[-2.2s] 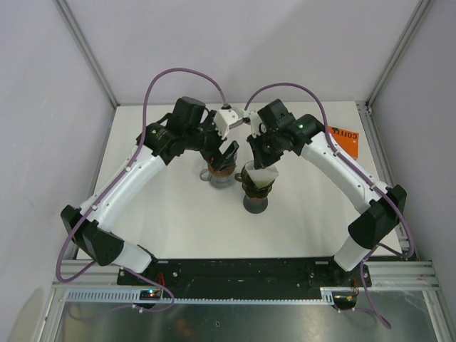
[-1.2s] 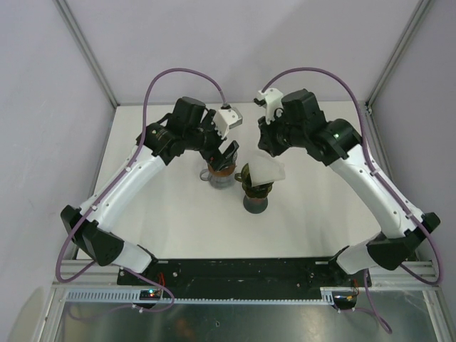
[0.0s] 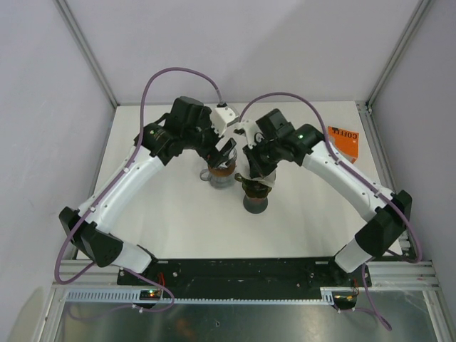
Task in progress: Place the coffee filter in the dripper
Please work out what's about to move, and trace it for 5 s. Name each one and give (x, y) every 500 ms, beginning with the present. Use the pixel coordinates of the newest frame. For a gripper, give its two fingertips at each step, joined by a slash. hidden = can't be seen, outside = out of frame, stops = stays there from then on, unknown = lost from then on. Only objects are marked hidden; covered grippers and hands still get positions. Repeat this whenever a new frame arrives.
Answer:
robot's left gripper: (213, 137)/(228, 158) (209, 135)/(225, 156) (208, 135)/(225, 155) (214, 141)/(229, 160) (224, 160)/(235, 169) (230, 164)/(241, 171) (235, 168)/(241, 171) (234, 169)/(243, 171) (238, 168)/(241, 168) (238, 166)/(243, 166) (231, 161)/(237, 161)

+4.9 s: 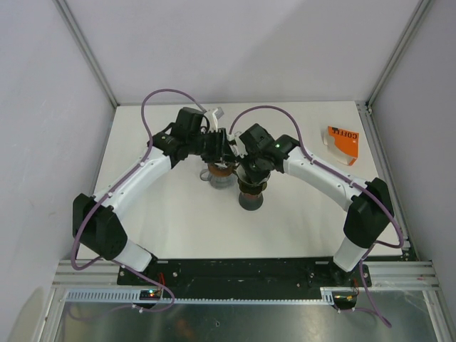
robot's left gripper: (231, 161)/(237, 161) (233, 162)/(239, 162) (234, 163)/(240, 163) (233, 163)/(240, 163) (224, 151)/(231, 151) (220, 135)/(220, 135) (220, 148)/(220, 148) (225, 155)/(225, 155) (225, 166)/(225, 166) (226, 168)/(226, 168) (226, 163)/(226, 163)
robot's right gripper: (250, 181)/(250, 181) (250, 179)/(250, 179) (252, 174)/(252, 174) (251, 163)/(251, 163) (256, 152)/(256, 152) (270, 153)/(270, 153) (307, 145)/(317, 143) (313, 147)/(338, 145) (309, 151)/(333, 148) stops

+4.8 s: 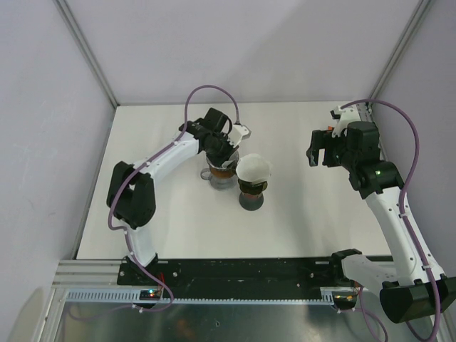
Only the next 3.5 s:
robot's left gripper: (226, 166)/(226, 166) (225, 162)/(225, 162) (222, 155)/(224, 158) (207, 132)/(222, 149) (150, 111)/(177, 122) (117, 162)/(144, 160) (131, 171)/(155, 170) (135, 173)/(158, 171)
robot's right gripper: (308, 152)/(332, 149) (306, 152)/(330, 149) (305, 151)/(329, 148) (304, 151)/(330, 147) (313, 148)/(339, 147) (324, 154)/(350, 156) (325, 167)/(349, 172) (326, 174)/(349, 179)

